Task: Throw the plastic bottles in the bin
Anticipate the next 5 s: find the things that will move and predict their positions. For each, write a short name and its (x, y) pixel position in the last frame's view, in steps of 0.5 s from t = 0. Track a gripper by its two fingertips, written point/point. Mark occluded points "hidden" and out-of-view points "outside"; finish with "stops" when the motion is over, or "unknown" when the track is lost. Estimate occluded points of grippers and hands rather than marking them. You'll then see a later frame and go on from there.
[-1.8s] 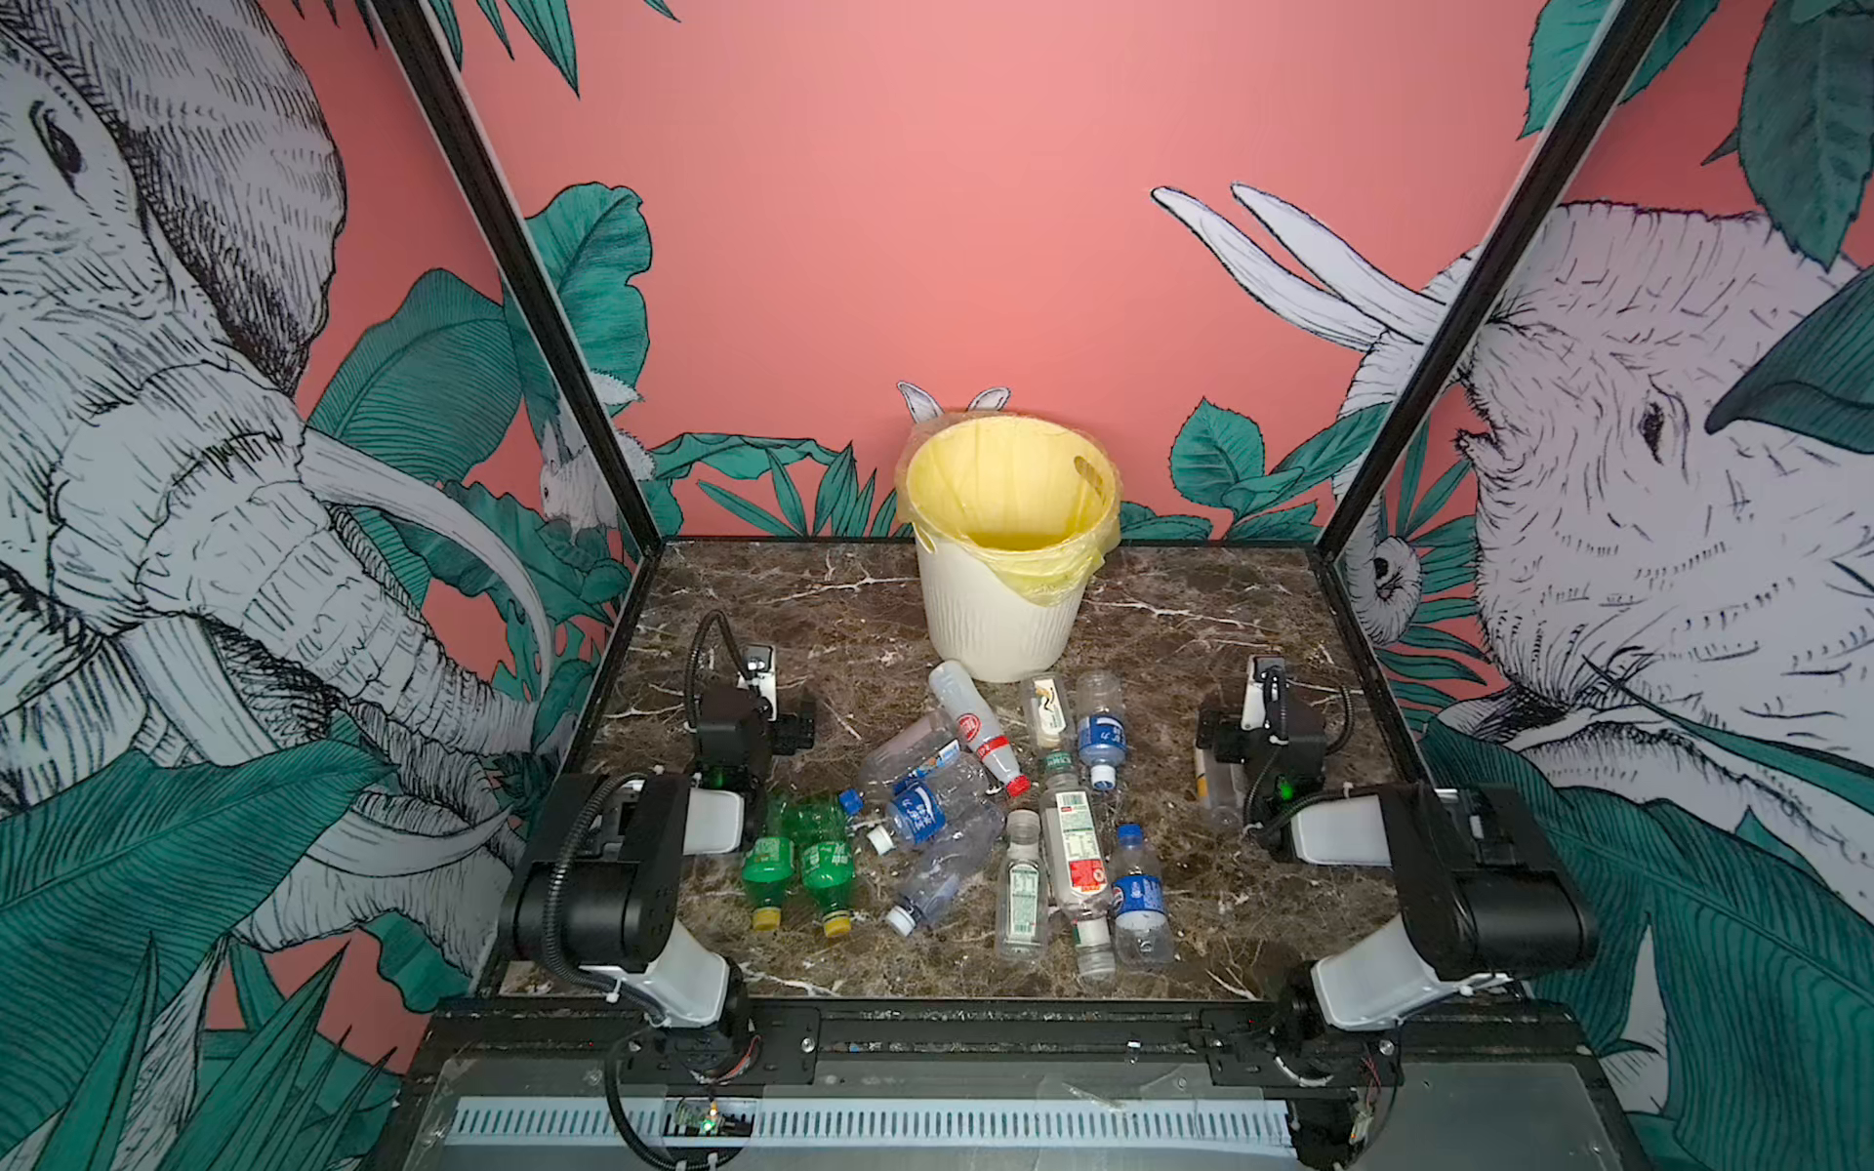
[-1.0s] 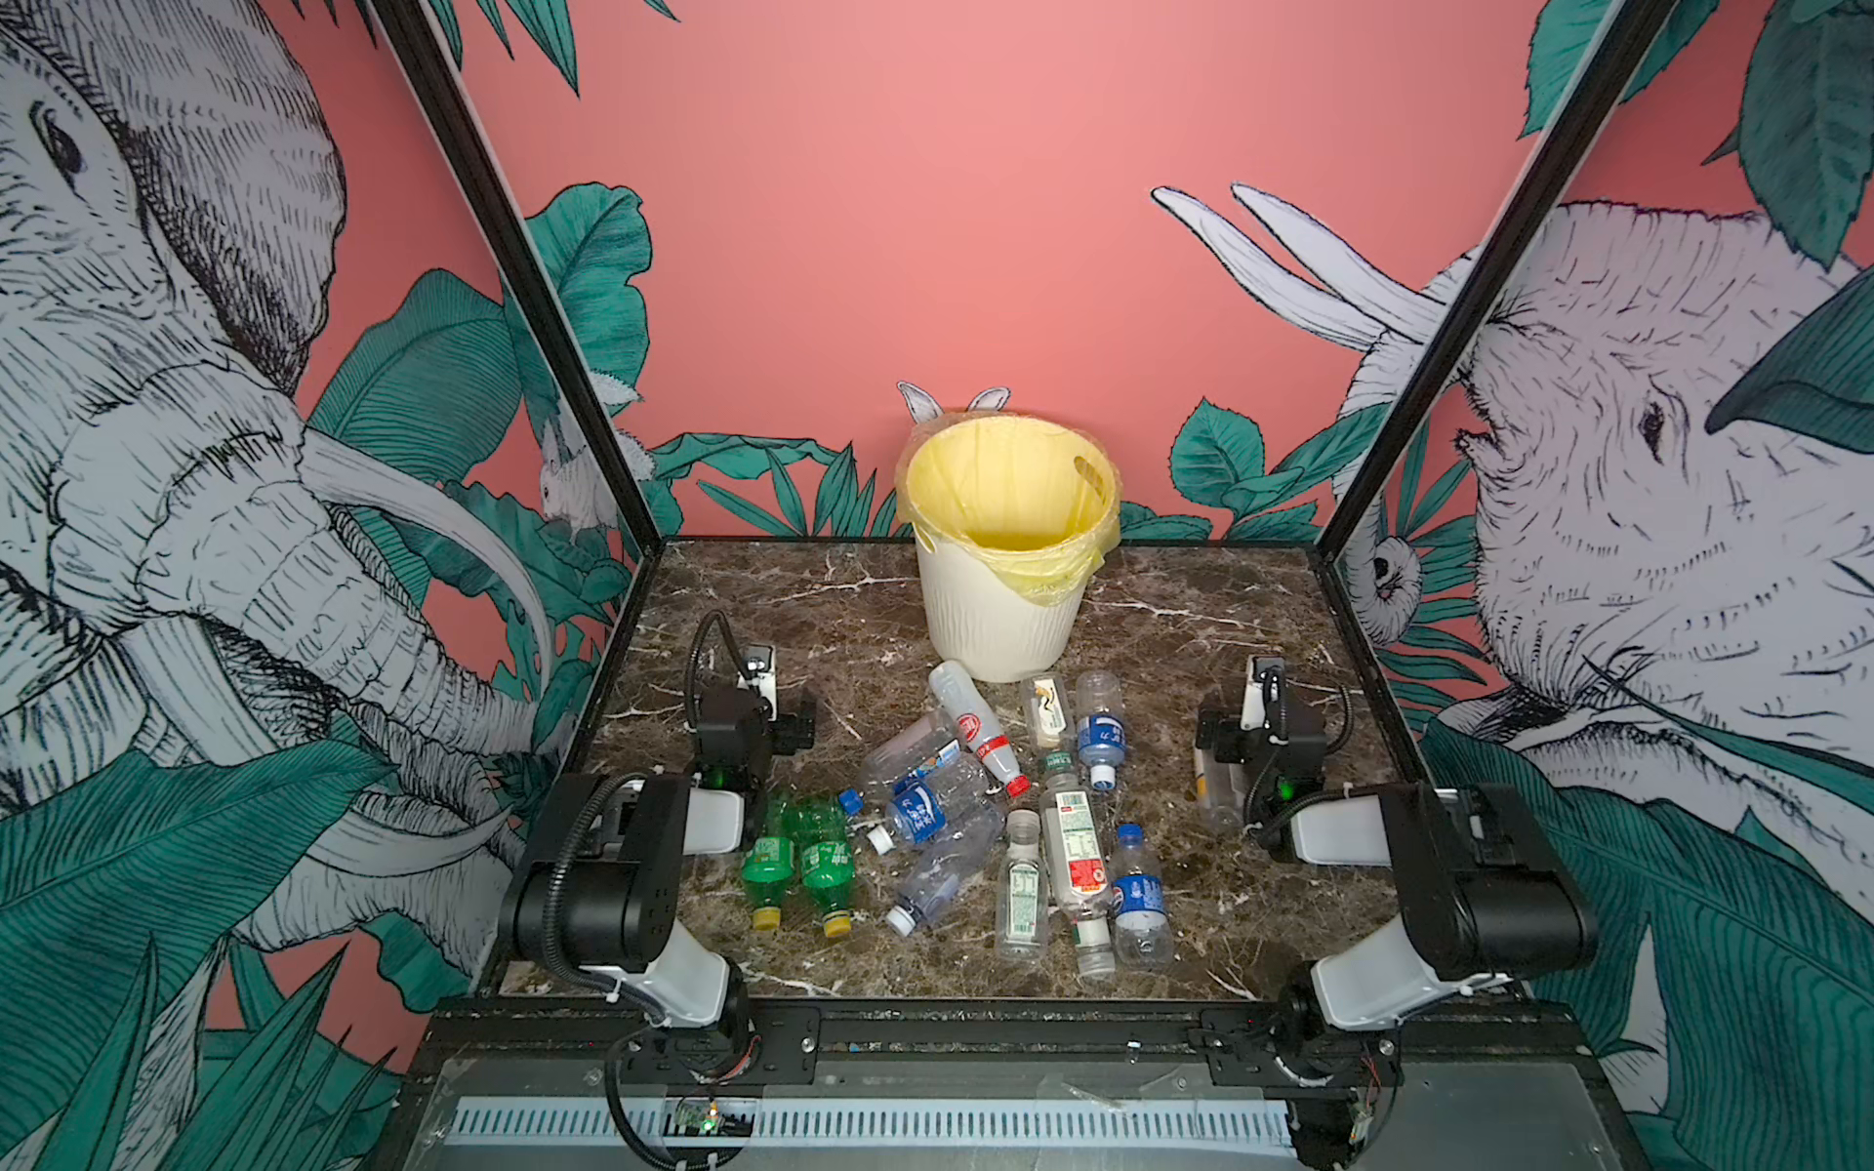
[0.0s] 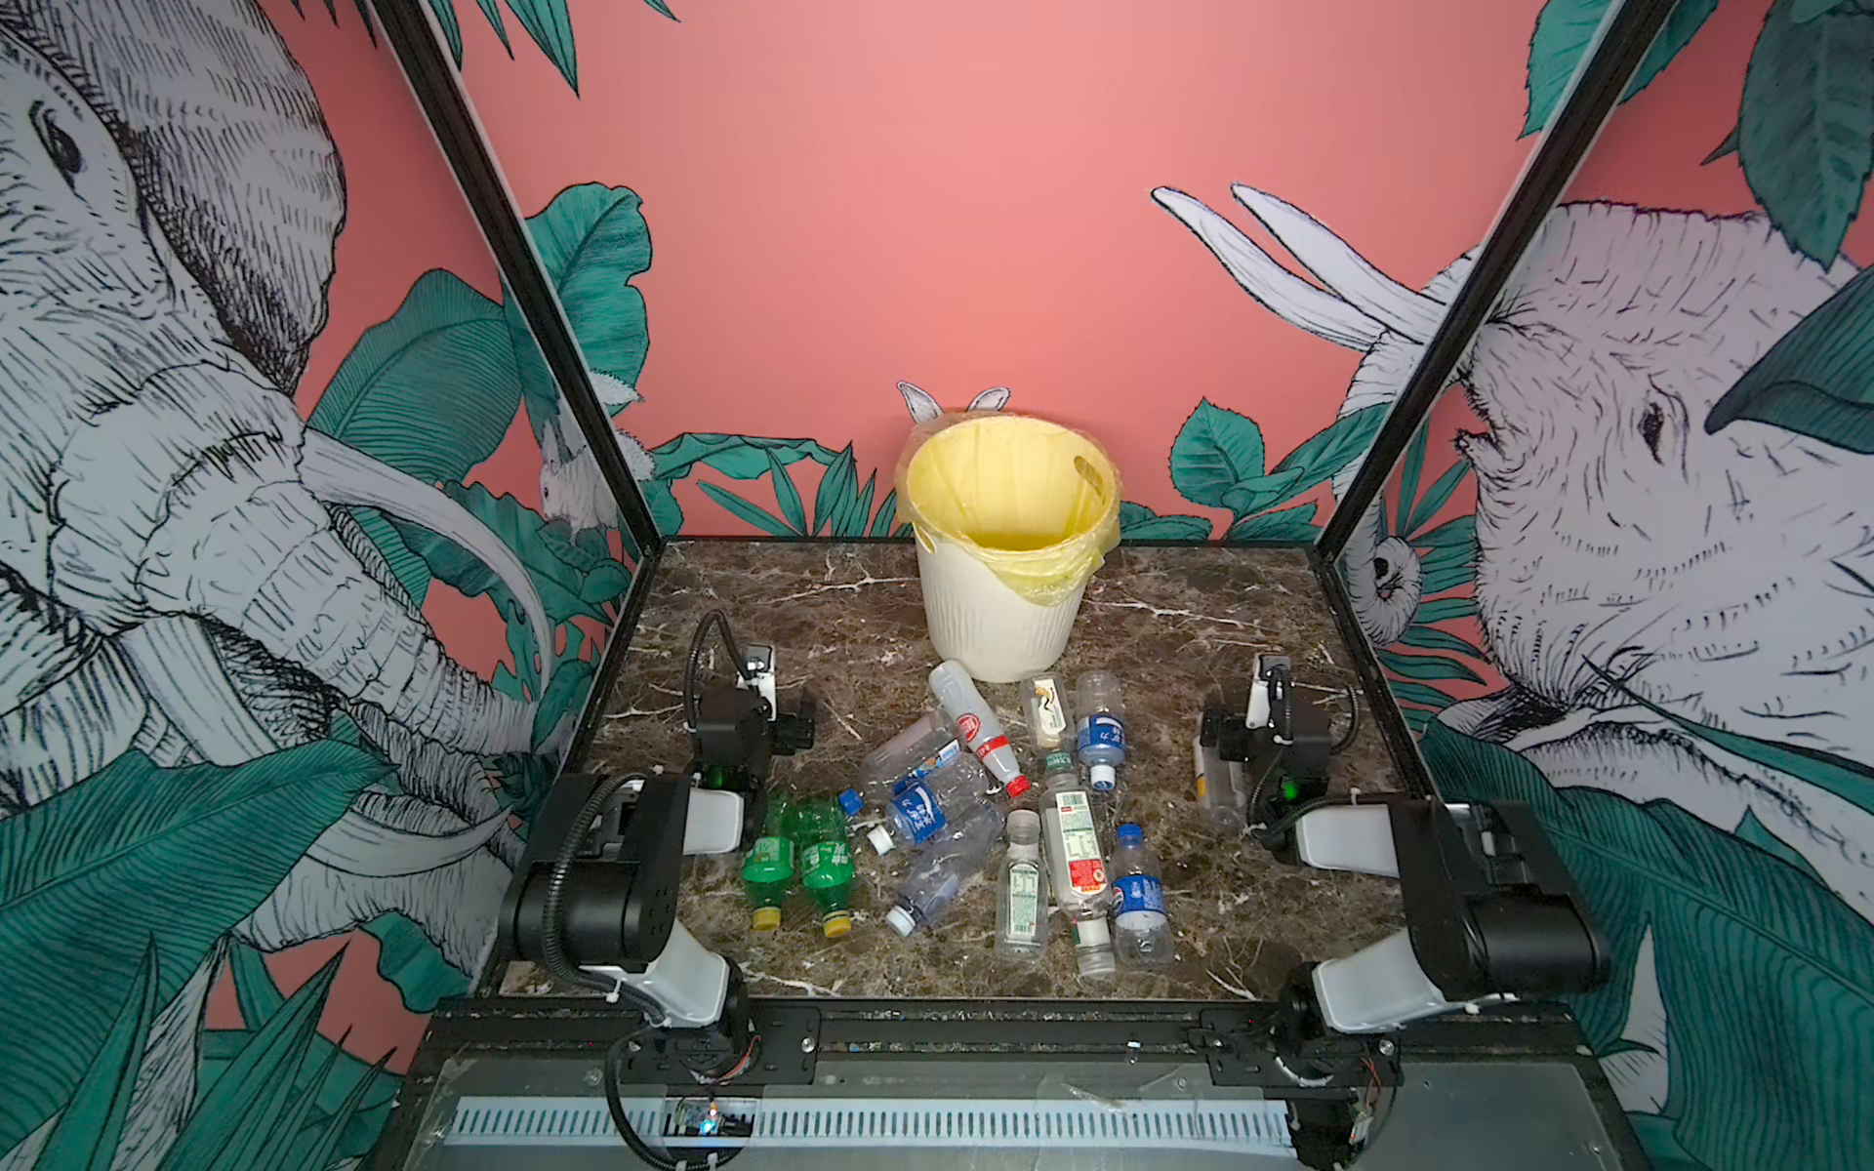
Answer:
clear bottle with yellow label: (1218, 770) (1218, 770) (1218, 770) (1218, 770) (1218, 770) (1218, 770) (1216, 769) (1208, 766) (1201, 749) (1192, 700) (1195, 641)
left gripper: (811, 720)/(808, 694) (790, 707)/(784, 679) (773, 692)/(763, 662) (796, 679)/(785, 647) (820, 665)/(808, 632) (823, 666)/(808, 631) (826, 669)/(809, 632) (829, 677)/(813, 644) stops
right gripper: (1200, 741)/(1206, 708) (1212, 711)/(1219, 679) (1221, 686)/(1230, 654) (1200, 708)/(1215, 662) (1186, 729)/(1198, 688) (1184, 748)/(1194, 707) (1183, 765)/(1192, 724) (1185, 766)/(1192, 725) (1180, 751)/(1191, 712) (1173, 711)/(1188, 678) (1181, 664)/(1185, 628)

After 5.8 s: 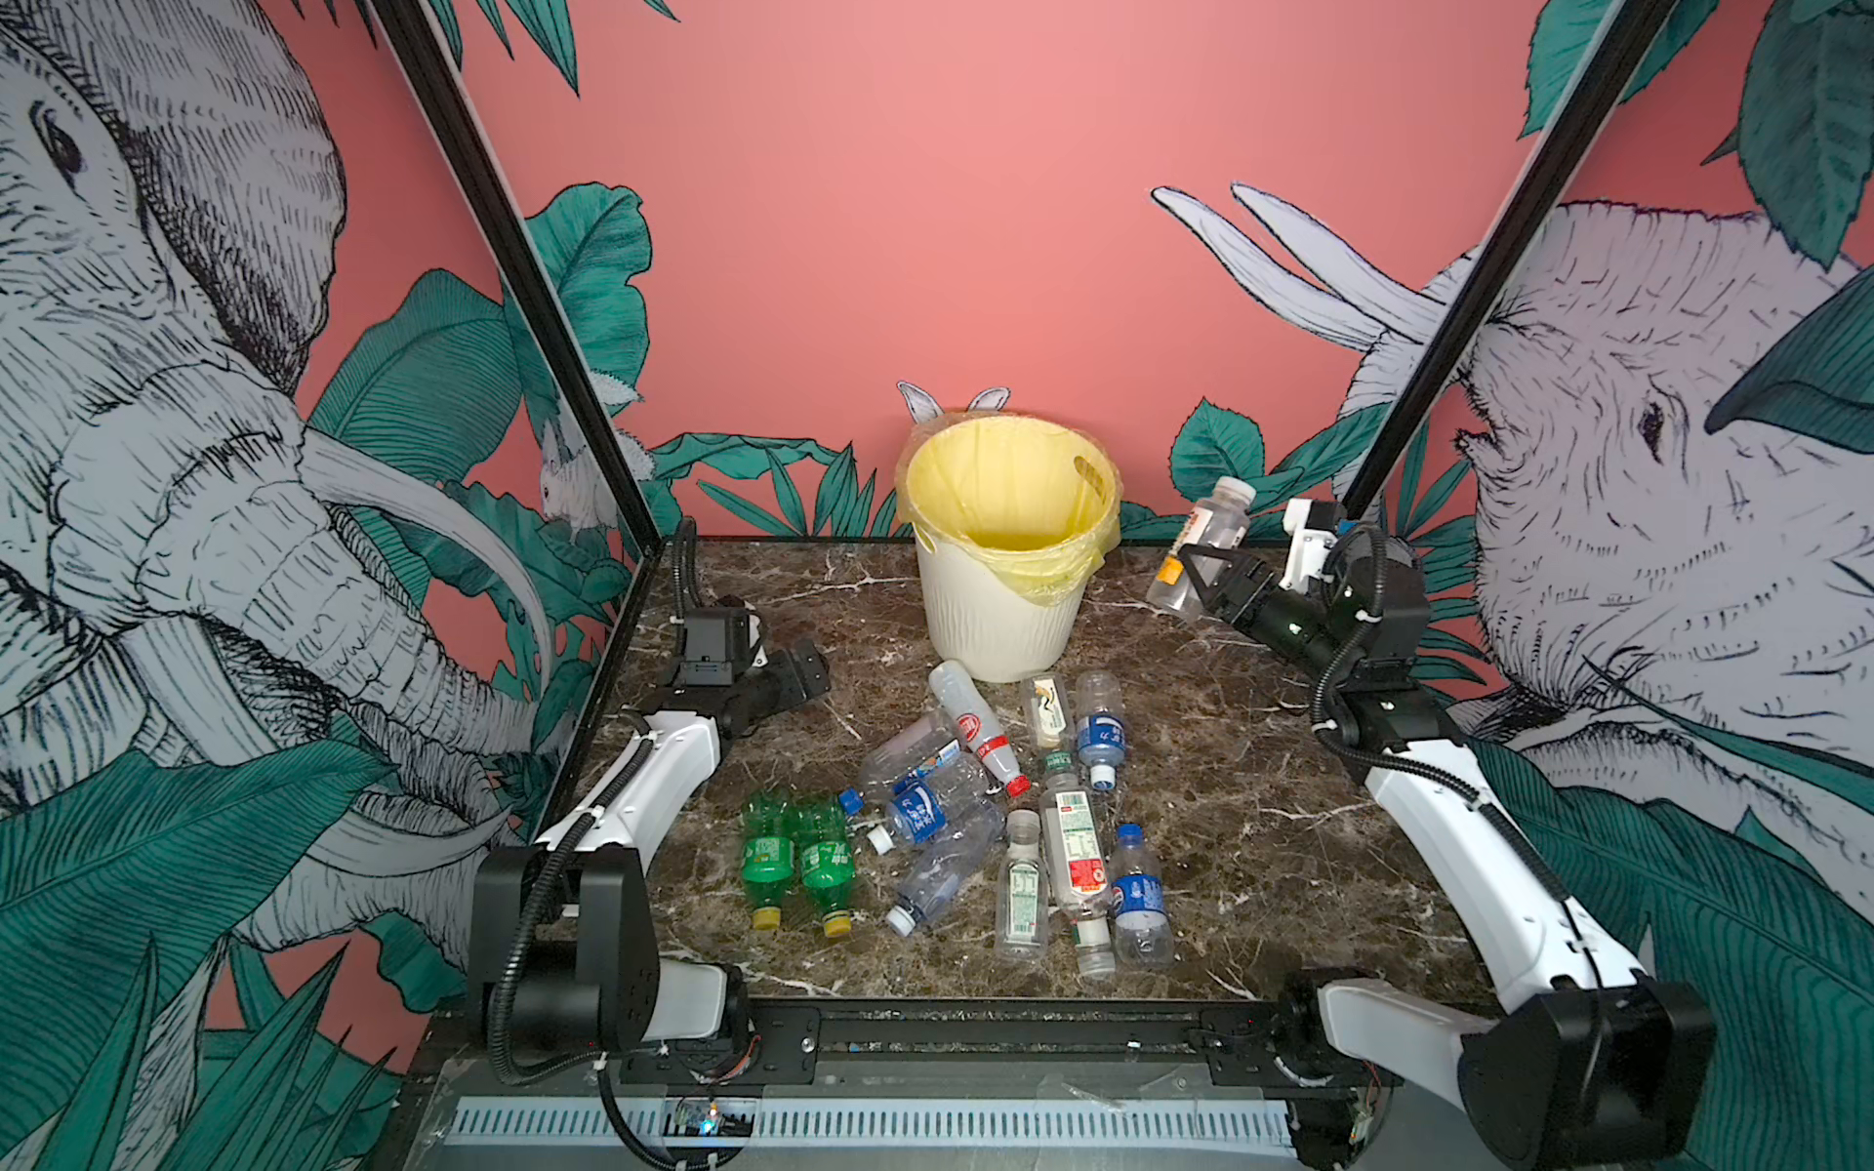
clear bottle with yellow label: (1200, 547) (1195, 588) (1121, 492) hidden hidden hidden hidden hidden hidden hidden hidden
left gripper: (829, 679)/(814, 647) (829, 679)/(817, 653) (831, 679)/(817, 650) (831, 679)/(815, 648) (829, 684)/(811, 648) (822, 699)/(805, 663) (813, 723)/(799, 689) (806, 754)/(788, 713) (800, 785)/(782, 743) (795, 814)/(776, 771) (793, 830)/(778, 787)
right gripper: (1195, 588)/(1180, 547) (1195, 635)/(1177, 594) (1116, 550)/(1098, 509) (1105, 543)/(1082, 495) (1100, 567)/(1076, 516) (1106, 623)/(1087, 578) (1111, 650)/(1104, 609) (1116, 666)/(1126, 626) (1121, 677)/(1134, 639) stops

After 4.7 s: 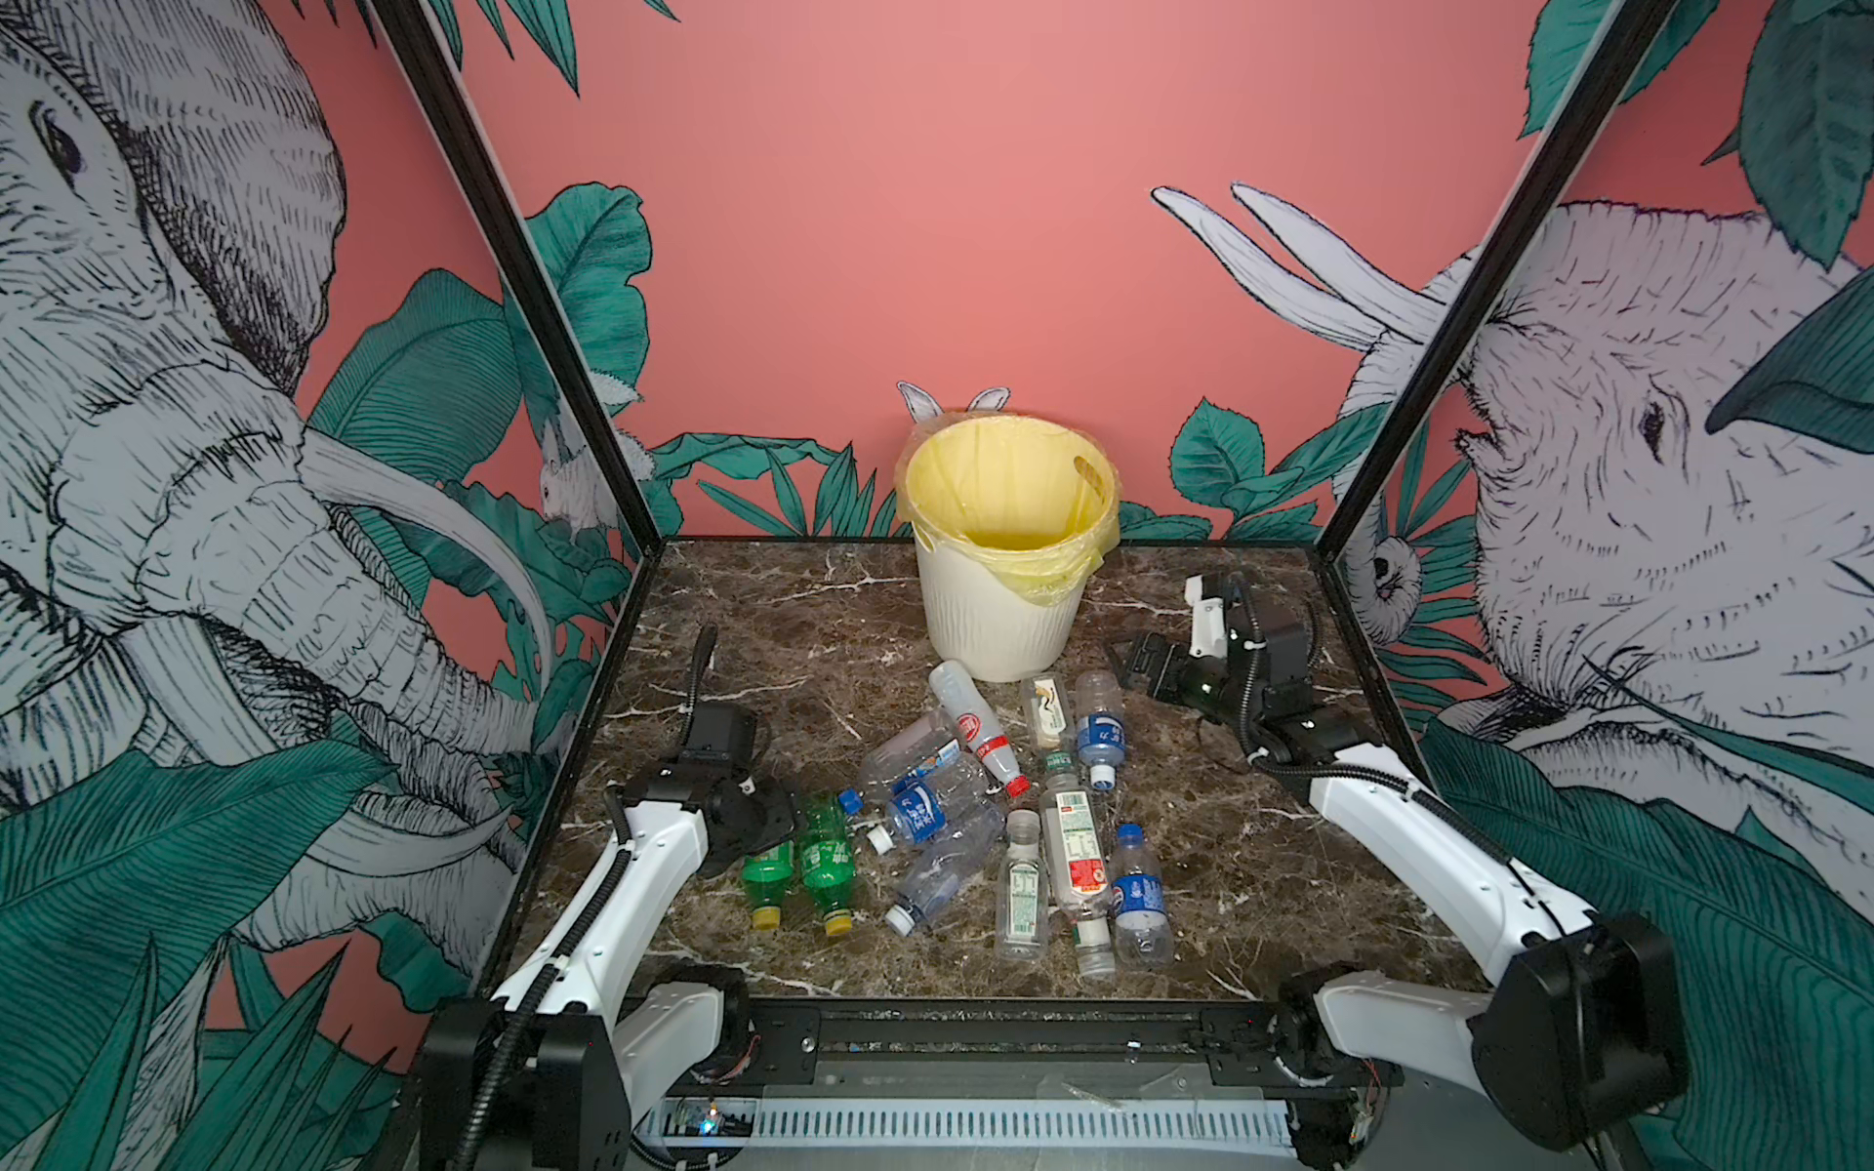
green bottle with yellow cap: (767, 858) (772, 855) (773, 850) (767, 839) (763, 821) (774, 781) (792, 734) (820, 680) (853, 628) (867, 617) (883, 602)
left gripper: (793, 826)/(773, 782) (793, 831)/(781, 789) (793, 827)/(779, 788) (791, 818)/(773, 779) (788, 804)/(767, 763) (793, 768)/(769, 727) (806, 727)/(781, 688) (829, 676)/(799, 642) (859, 622)/(826, 598) (873, 611)/(844, 592) (890, 595)/(863, 581)

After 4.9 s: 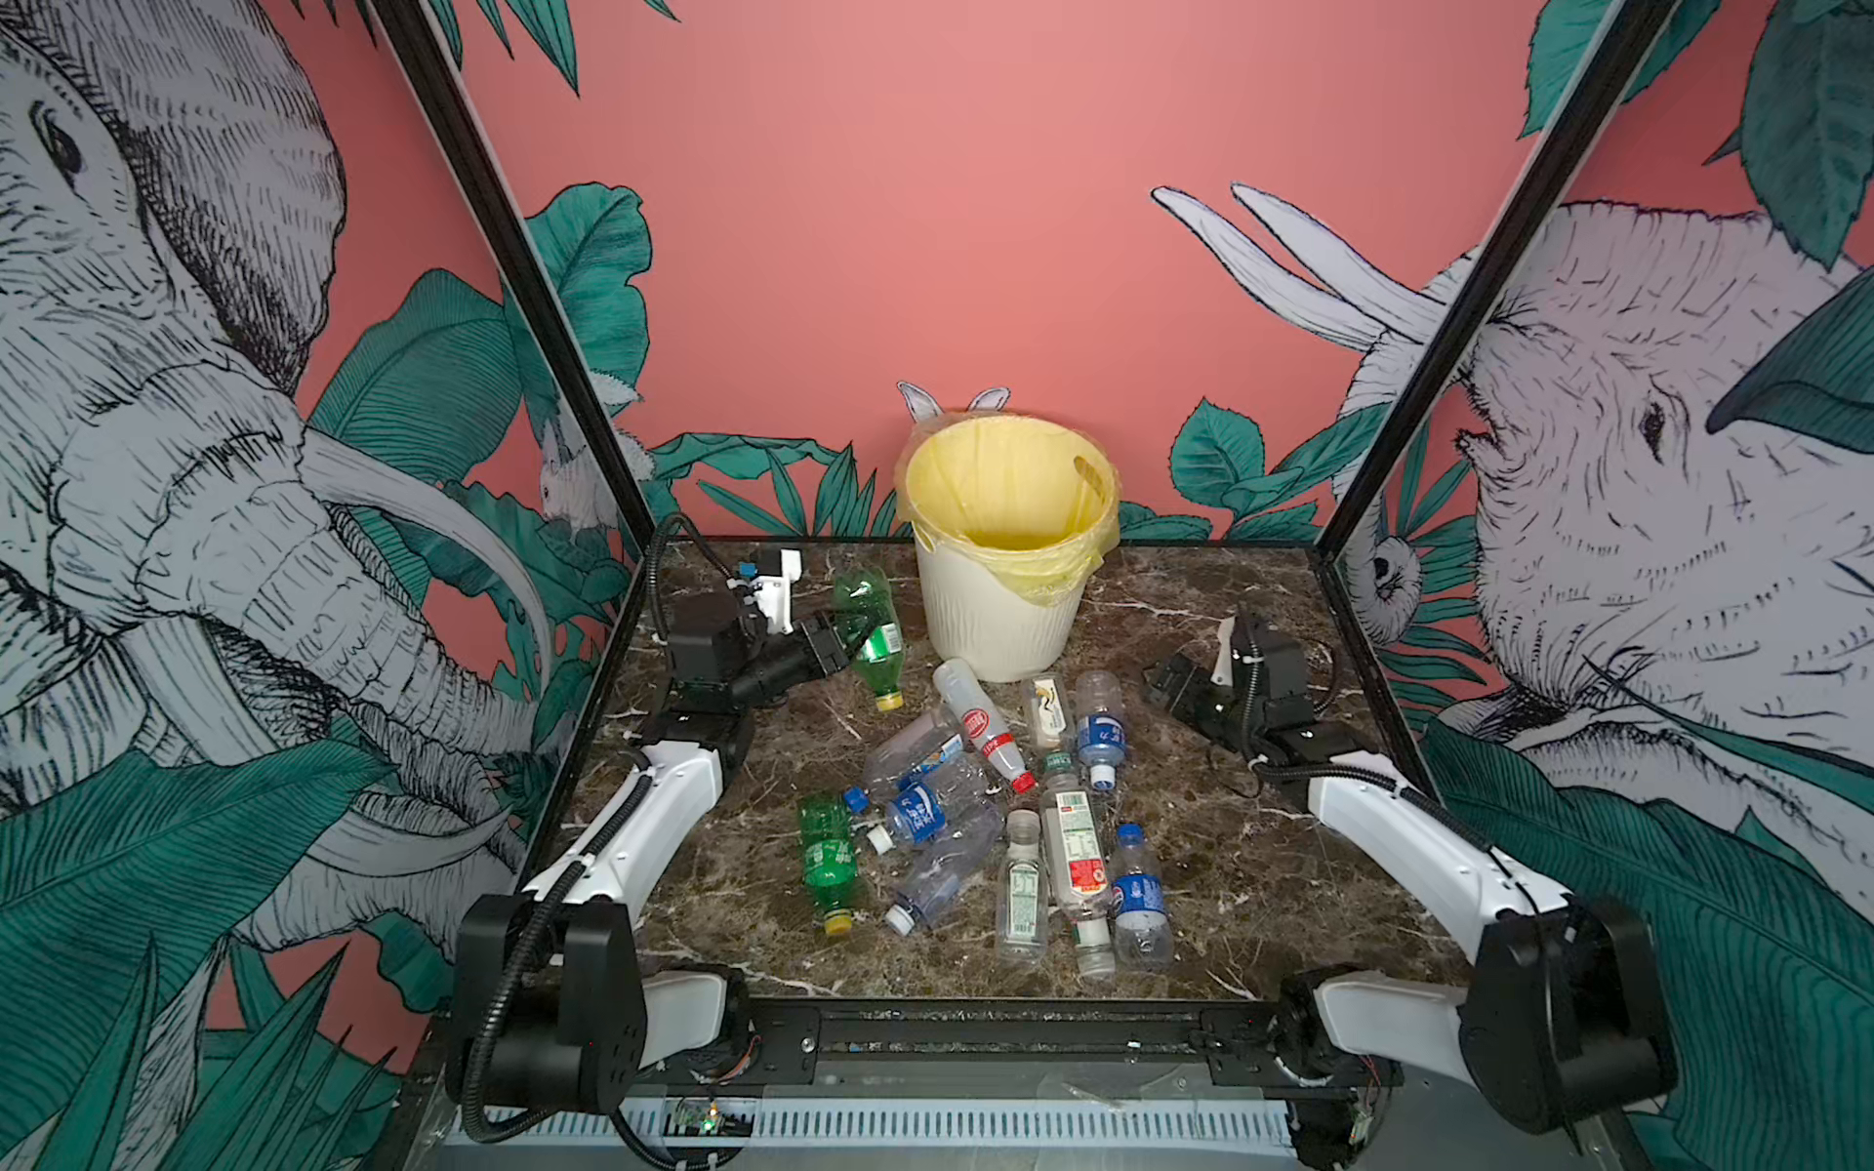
green bottle with yellow cap: (873, 632) (922, 480) hidden hidden hidden hidden hidden hidden hidden hidden hidden
left gripper: (879, 626)/(852, 612) (934, 468)/(905, 457) (922, 474)/(878, 451) (911, 480)/(852, 445) (885, 584)/(864, 550) (863, 623)/(849, 593) (842, 662)/(833, 627) (829, 687)/(818, 649) stops
right gripper: (1142, 691)/(1157, 662) (1145, 694)/(1160, 662) (1145, 694)/(1158, 662) (1145, 694)/(1157, 662) (1136, 699)/(1149, 663) (1120, 707)/(1138, 669) (1103, 716)/(1123, 678) (1096, 724)/(1116, 682) stops

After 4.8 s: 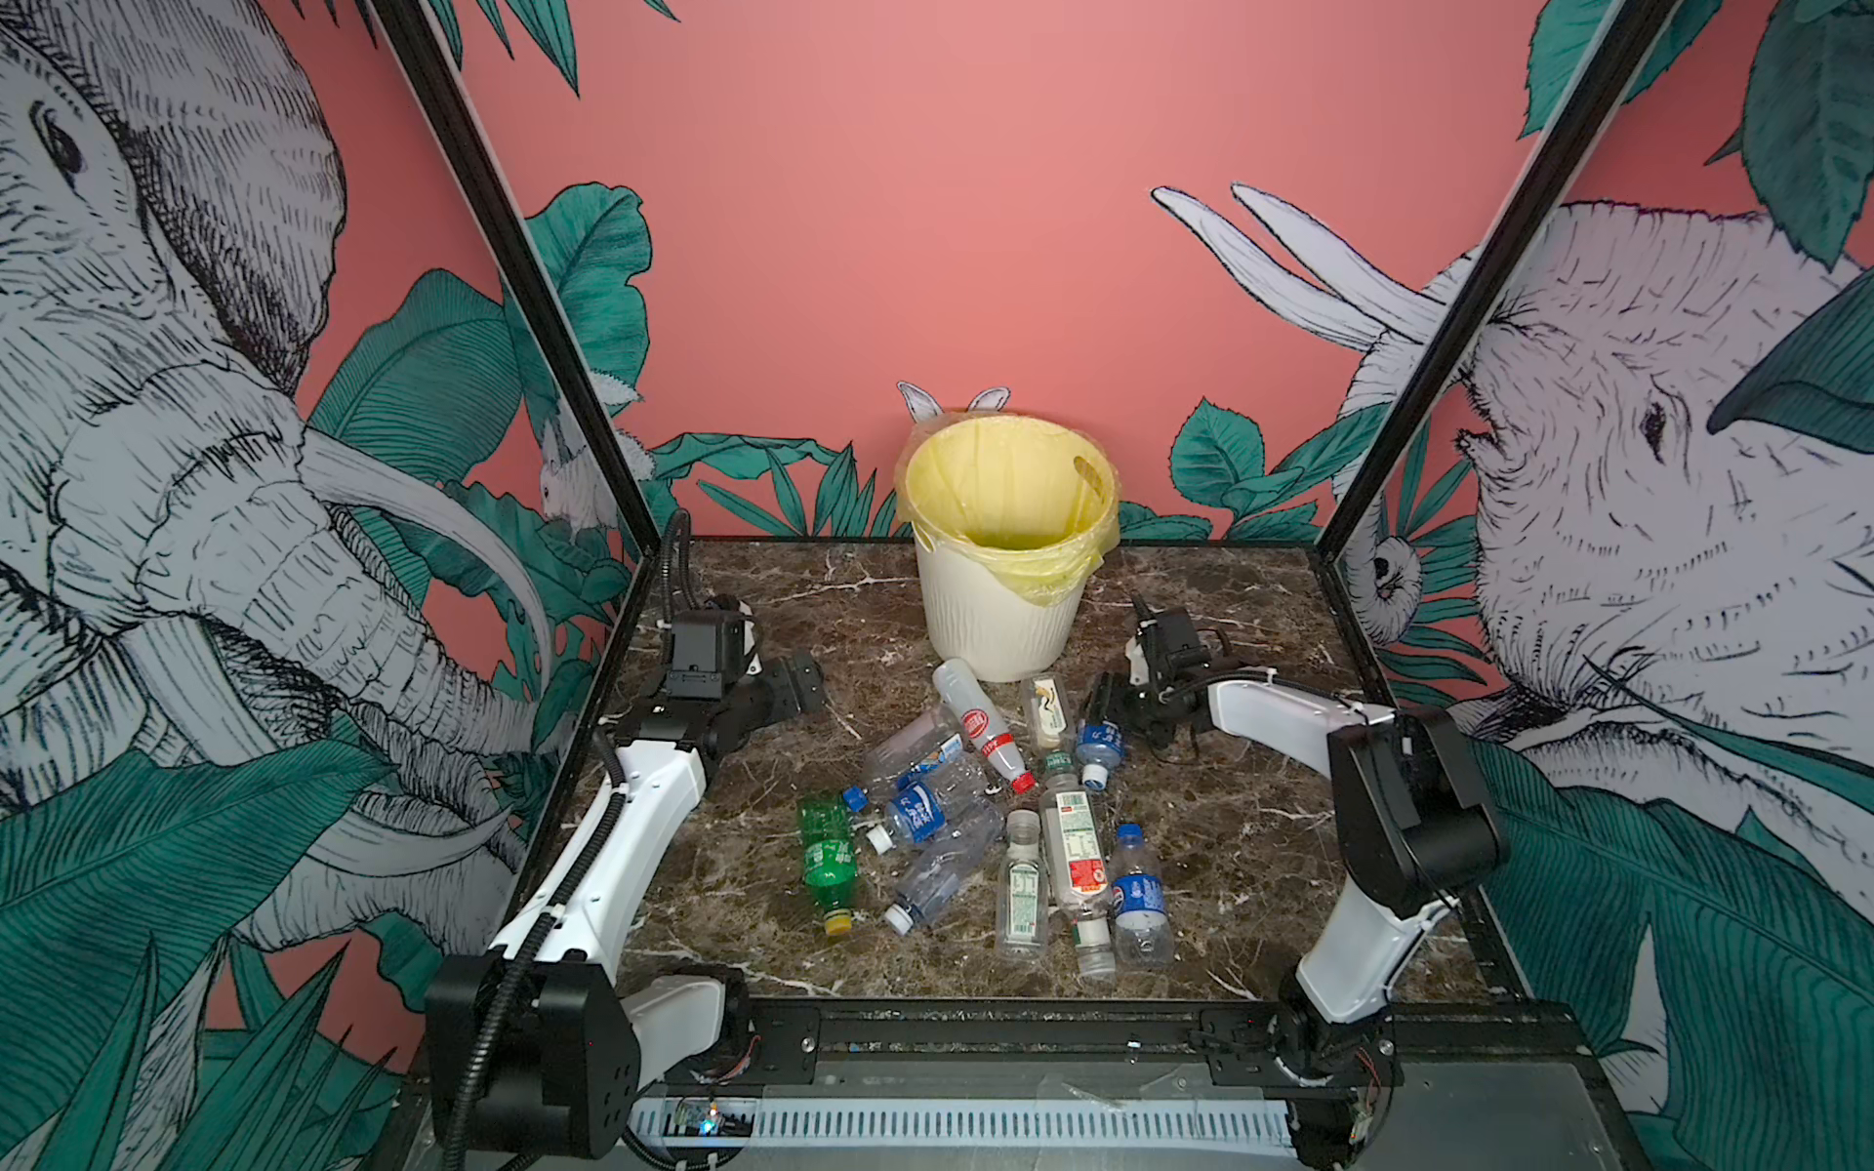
blue-label bottle with white cap: (1101, 729) (1101, 727) (1104, 726) (1119, 729) (1127, 703) (1121, 679) (1121, 653) (1136, 638) (1154, 647) (1066, 488) (1009, 509)
right gripper: (1083, 717)/(1104, 676) (1086, 715)/(1106, 676) (1089, 714)/(1110, 679) (1101, 714)/(1124, 679) (1110, 691)/(1136, 659) (1112, 670)/(1139, 643) (1127, 665)/(1113, 632) (1144, 660)/(1127, 623) (1162, 670)/(1145, 629) (1087, 470)/(1060, 415) (1093, 514)/(1070, 452)

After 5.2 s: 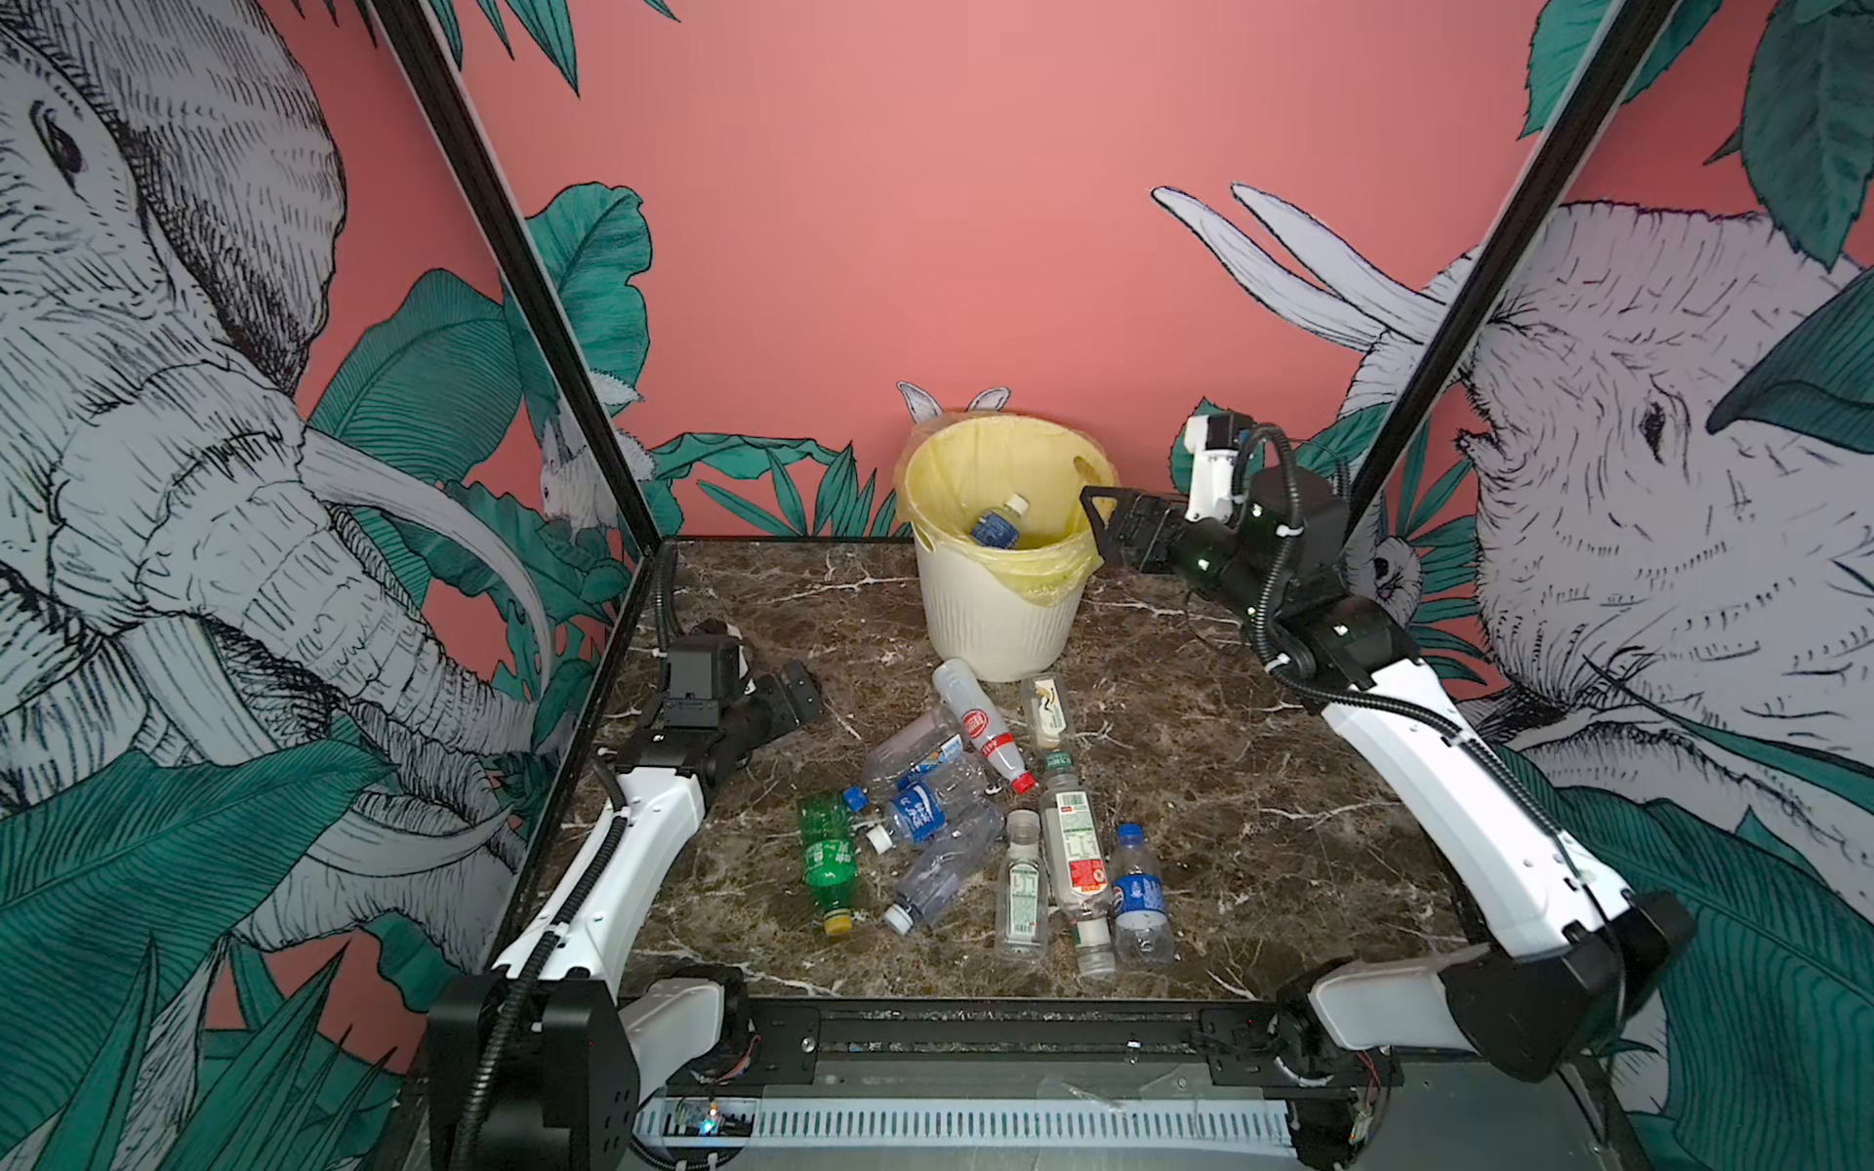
left gripper: (823, 703)/(805, 665) (825, 703)/(809, 668) (824, 722)/(811, 689) (828, 748)/(816, 717) (842, 769)/(829, 736) (850, 794)/(836, 754) (850, 821)/(837, 777) (853, 843)/(838, 800) (848, 849)/(834, 808) stops
right gripper: (1104, 556)/(1083, 492) (1116, 619)/(1113, 570) (1114, 666)/(1121, 622) (1110, 686)/(1120, 645) stops

